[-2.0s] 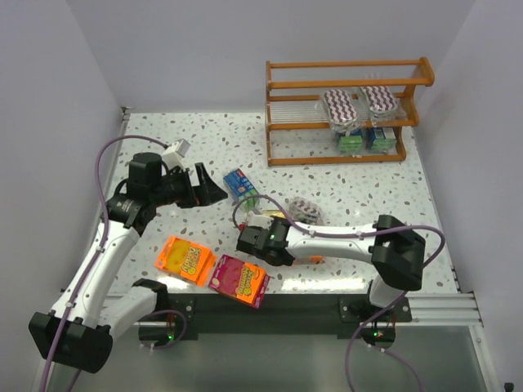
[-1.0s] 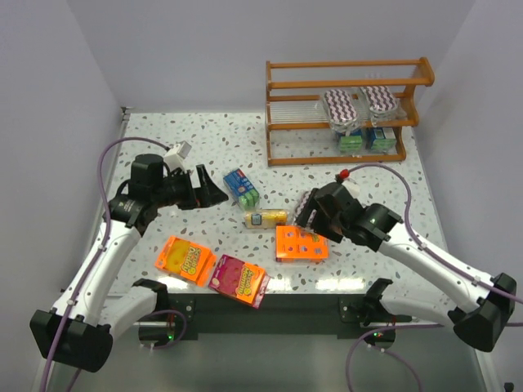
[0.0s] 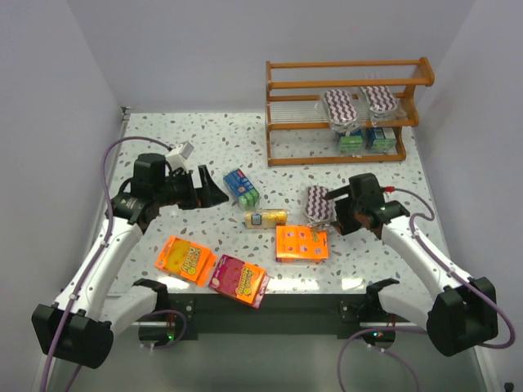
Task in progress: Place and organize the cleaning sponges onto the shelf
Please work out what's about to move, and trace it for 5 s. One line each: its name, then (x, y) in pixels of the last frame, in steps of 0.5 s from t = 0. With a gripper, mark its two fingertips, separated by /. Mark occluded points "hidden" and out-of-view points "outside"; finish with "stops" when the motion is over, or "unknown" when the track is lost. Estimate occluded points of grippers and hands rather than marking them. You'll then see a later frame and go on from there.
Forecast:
purple zigzag sponge pack: (320, 205) (326, 202) (325, 202) (326, 201) (328, 196) (331, 193) (329, 200) (319, 156) (307, 120) (300, 111) (296, 107)
robot's left gripper: (207, 199)/(228, 197) (208, 200)/(229, 198) (210, 198)/(230, 196) (212, 197)/(231, 194) (212, 197)/(232, 194) (212, 200)/(231, 197) (212, 200)/(232, 197) (212, 197)/(232, 194) (212, 190)/(233, 188) stops
robot's right gripper: (324, 198)/(332, 222) (344, 182)/(357, 203) (331, 209)/(342, 228) (326, 211)/(334, 229) (330, 214)/(336, 228) (337, 212)/(339, 216) (338, 211)/(338, 211) (331, 171)/(331, 172) (317, 129)/(317, 130) (308, 121)/(308, 121) (303, 121)/(303, 121)

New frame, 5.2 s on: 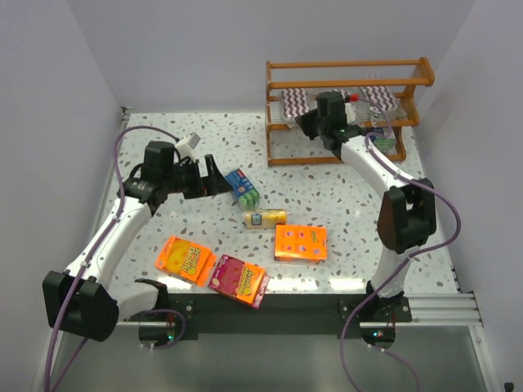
robot's right gripper: (297, 118)/(298, 119) (296, 109)/(304, 128) (336, 130)/(336, 131) (333, 142)/(333, 142) (337, 136)/(337, 136) (326, 161)/(331, 164) (270, 185)/(289, 181) (270, 214)/(286, 201) (286, 223)/(300, 208) (265, 219)/(275, 200) (265, 223)/(269, 216)

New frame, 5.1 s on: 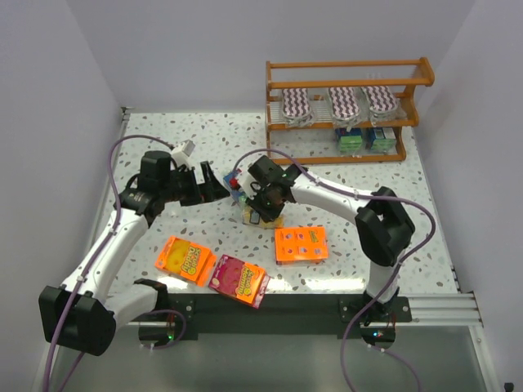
yellow sponge pack: (263, 218) (298, 131) (322, 75) (337, 53) (335, 54) (333, 60) (340, 69) (342, 72) (339, 71) (342, 71) (344, 70)
robot's left gripper: (207, 196)/(229, 193) (208, 181)/(229, 179) stops
robot's right gripper: (266, 219)/(268, 217) (298, 139)/(299, 139) (319, 70)/(320, 71) (341, 54)/(341, 55) (331, 57)/(334, 62) (333, 53)/(341, 69) (352, 52)/(363, 70) (360, 67)/(360, 67) (325, 95)/(325, 95) (339, 97)/(339, 97) (357, 91)/(357, 91)

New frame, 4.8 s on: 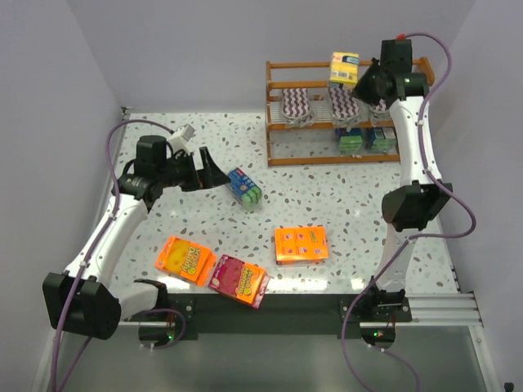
orange dotted sponge box: (301, 245) (301, 245) (301, 245) (301, 245) (301, 245) (301, 245) (301, 245) (284, 253) (265, 268) (259, 274) (259, 274)
pink Scrub Mommy box: (239, 281) (239, 281) (239, 281) (239, 281) (239, 281) (239, 281) (239, 281) (235, 285) (225, 296) (220, 302) (220, 302)
robot's left gripper: (210, 182)/(230, 179) (209, 184)/(229, 181) (208, 185)/(229, 181) (209, 188)/(229, 184) (209, 190)/(229, 186) stops
robot's right gripper: (354, 93)/(354, 93) (361, 83)/(361, 83) (356, 97)/(358, 99) (334, 169)/(353, 173) (320, 232)/(336, 234) (312, 238)/(327, 240) (312, 236)/(326, 239) (303, 238)/(308, 238) (281, 253)/(283, 253) (267, 234)/(280, 234) (264, 198)/(282, 198)

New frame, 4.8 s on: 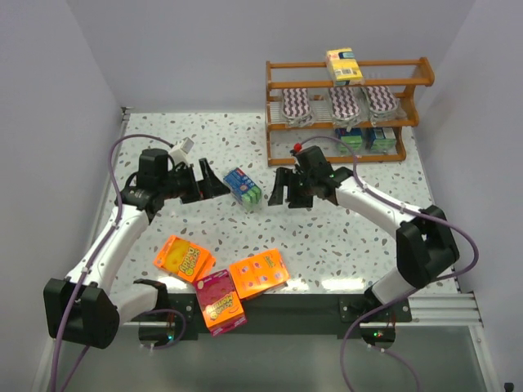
green sponge pack with blue label: (244, 188) (244, 188) (244, 188) (255, 189) (270, 204) (270, 204) (271, 205) (275, 204) (288, 199) stops
robot's left gripper: (209, 194)/(229, 189) (209, 193)/(229, 189) (207, 194)/(227, 189) (205, 195)/(226, 190) (205, 195)/(226, 190) (207, 194)/(227, 189) (205, 193)/(225, 187) (197, 187)/(219, 182) (199, 187)/(221, 182) (202, 188)/(223, 183) (203, 189)/(224, 184)
robot's right gripper: (269, 204)/(288, 206) (256, 187)/(273, 183) (248, 186)/(258, 181) (267, 188)/(267, 188) (289, 210)/(292, 211) (294, 196)/(306, 199) (252, 208)/(252, 208) (261, 216)/(261, 216) (290, 206)/(294, 206) (309, 193)/(323, 195) (299, 195)/(306, 197)

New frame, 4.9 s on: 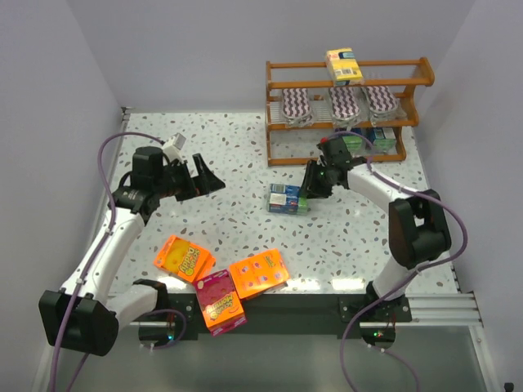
green sponge pack with blue label: (288, 199) (293, 194) (304, 164) (311, 151) (306, 146) (307, 140) stops
robot's left gripper: (203, 189)/(224, 184) (203, 190)/(224, 184) (204, 191)/(225, 186) (205, 192)/(226, 186) (205, 190)/(226, 184) (206, 186)/(227, 179) (206, 186)/(227, 179) (207, 185)/(227, 178) (209, 184)/(228, 178) (213, 185)/(231, 180) (219, 176)/(234, 171)
robot's right gripper: (299, 194)/(307, 196) (310, 192)/(311, 192) (321, 167)/(321, 167) (323, 158)/(323, 158) (316, 149)/(316, 149) (311, 139)/(311, 140) (313, 143)/(314, 145) (314, 125)/(316, 151) (322, 167)/(331, 193) (326, 177)/(347, 194) (330, 179)/(356, 187)

